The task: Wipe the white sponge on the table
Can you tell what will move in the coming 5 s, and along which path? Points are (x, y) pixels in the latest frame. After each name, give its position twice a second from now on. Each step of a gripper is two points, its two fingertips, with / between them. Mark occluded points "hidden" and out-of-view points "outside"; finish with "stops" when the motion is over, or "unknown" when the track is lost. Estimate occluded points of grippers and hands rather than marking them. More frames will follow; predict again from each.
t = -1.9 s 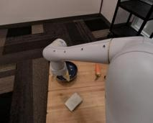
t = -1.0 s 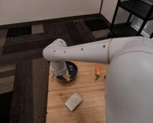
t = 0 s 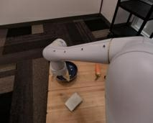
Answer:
robot's right gripper: (55, 80)/(70, 79) (55, 80)/(70, 79) (55, 80)/(70, 79) (55, 80)/(70, 79) (55, 81)/(70, 80) (55, 83)/(70, 82) (57, 86)/(72, 84) (60, 90)/(75, 88) (64, 94)/(79, 92) (65, 98)/(80, 95) (65, 100)/(80, 96)

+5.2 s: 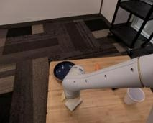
white sponge: (74, 102) (74, 102) (71, 103) (68, 104) (70, 103) (73, 102) (74, 102) (68, 105) (64, 103) (65, 100) (65, 100)
robot's right gripper: (65, 100)/(80, 97) (66, 102)/(81, 98) (72, 100)/(75, 99) (71, 100)/(72, 100) (68, 102)/(69, 101) (73, 97)/(74, 97) (79, 99)/(80, 99) (69, 104)/(70, 103) (68, 96)/(69, 96) (75, 92)/(76, 92) (73, 91)/(74, 91)

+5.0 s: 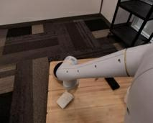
white sponge: (65, 100) (65, 100) (65, 100) (65, 100) (73, 100) (80, 101) (90, 106) (97, 110) stops
robot's right gripper: (73, 91)/(74, 91) (67, 96)/(68, 95) (64, 99)/(65, 98) (65, 101)/(66, 101) (70, 101)/(71, 100) (81, 101)/(82, 101) (91, 107)/(92, 107) (98, 110)/(99, 110) (97, 106)/(98, 106) (98, 109)/(99, 109) (97, 109)/(98, 109)

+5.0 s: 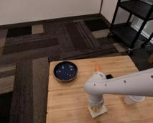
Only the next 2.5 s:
white sponge: (98, 110) (99, 102) (96, 95) (94, 87) stops
robot's right gripper: (97, 109)/(98, 109) (98, 101)/(99, 101) (95, 93)/(96, 92) (93, 82)/(94, 82) (89, 81)/(97, 80) (85, 82)/(101, 79)

